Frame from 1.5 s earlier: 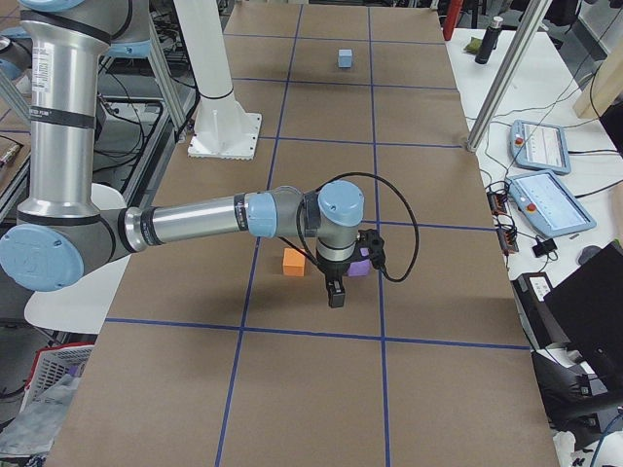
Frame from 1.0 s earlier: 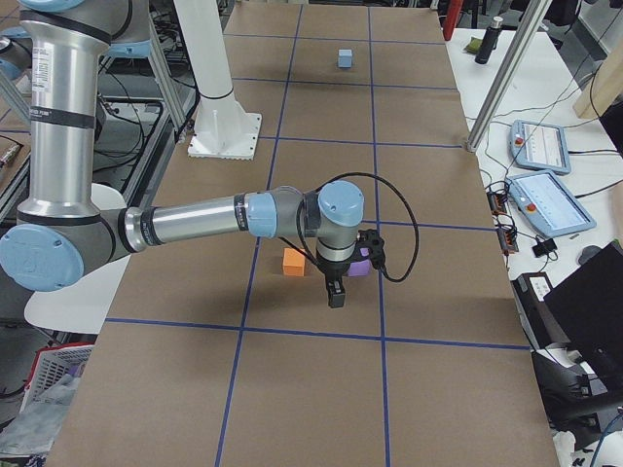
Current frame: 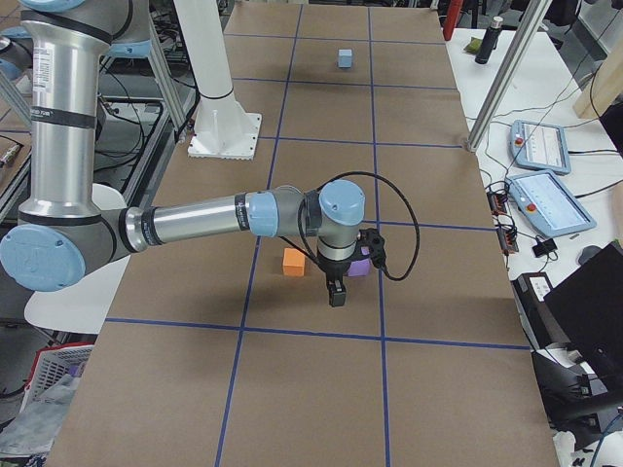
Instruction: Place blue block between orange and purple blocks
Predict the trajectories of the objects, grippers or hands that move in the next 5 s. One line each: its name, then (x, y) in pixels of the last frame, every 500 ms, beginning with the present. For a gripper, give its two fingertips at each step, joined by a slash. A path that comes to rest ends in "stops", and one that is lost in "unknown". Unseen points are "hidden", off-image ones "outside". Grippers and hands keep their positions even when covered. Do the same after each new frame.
light blue block: (345, 58) (345, 58) (345, 58) (345, 58) (345, 58) (345, 58) (349, 59) (352, 70) (350, 93) (345, 118) (342, 133)
robot's left gripper: outside/(345, 6) (349, 14)/(346, 22) (342, 36)/(342, 44) (339, 48)/(340, 57) (339, 53)/(339, 62) (338, 57)/(337, 66) (341, 60)/(339, 66) (349, 68)/(348, 72) (342, 95)/(342, 101) (338, 125)/(339, 133) (335, 133)/(335, 141)

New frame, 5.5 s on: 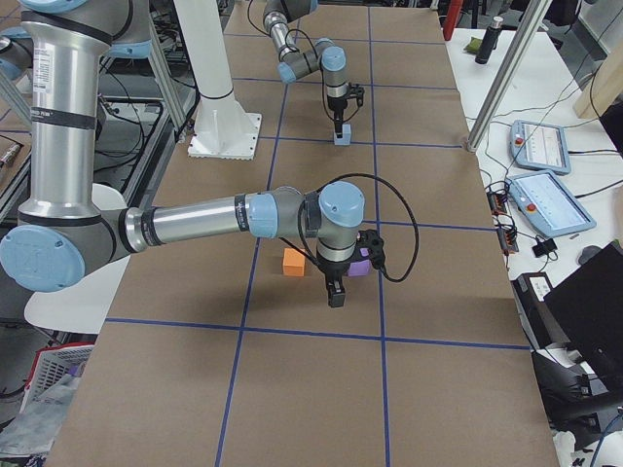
light blue block: (342, 134) hidden hidden hidden hidden hidden (342, 134) (342, 134) (342, 134) (344, 140) (349, 151)
robot's left gripper: (338, 125)/(337, 138) (338, 87)/(334, 100) (344, 43)/(336, 54) (351, 6)/(343, 16) outside outside stops
robot's right gripper: (326, 271)/(333, 303) (332, 262)/(340, 293) (346, 212)/(352, 241) (351, 157)/(354, 181) (342, 128)/(343, 147) (346, 115)/(347, 130) (344, 120)/(345, 134) (341, 128)/(342, 142) (340, 132)/(341, 143) (345, 128)/(345, 137) (350, 138)/(351, 148)

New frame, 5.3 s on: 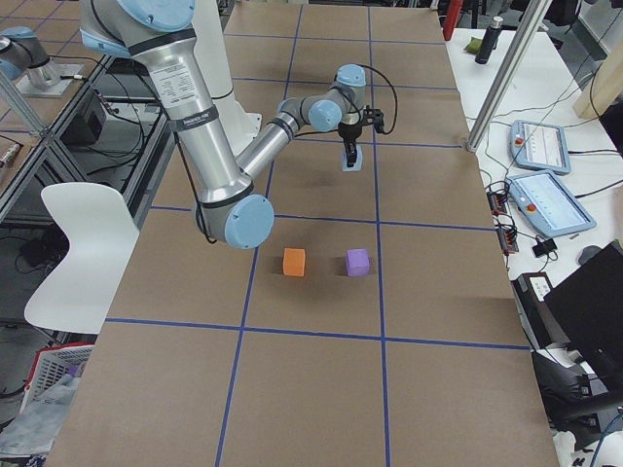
light blue block: (351, 158) (343, 195) (334, 233) (332, 246) (330, 254) (328, 255) (326, 257) (325, 258) (324, 259) hidden hidden
robot's right gripper: (348, 155)/(350, 166) (342, 195)/(344, 209) (330, 230)/(331, 246) (332, 247)/(331, 262) (329, 249)/(328, 264) (326, 249)/(325, 264) (325, 252)/(324, 266) (325, 249)/(324, 268) (326, 237)/(326, 261) (332, 235)/(334, 261) (333, 246)/(340, 275)

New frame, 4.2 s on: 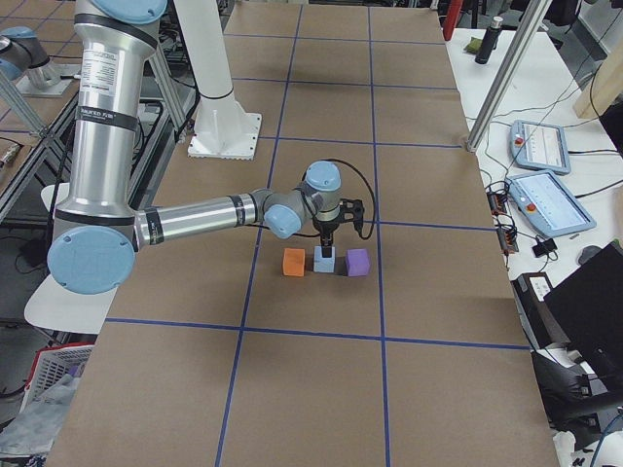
robot's right gripper: (328, 231)/(328, 256) (334, 242)/(339, 269) (324, 254)/(331, 285) (312, 276)/(316, 310) (316, 287)/(318, 322) (319, 292)/(320, 326) (320, 290)/(321, 324) stops

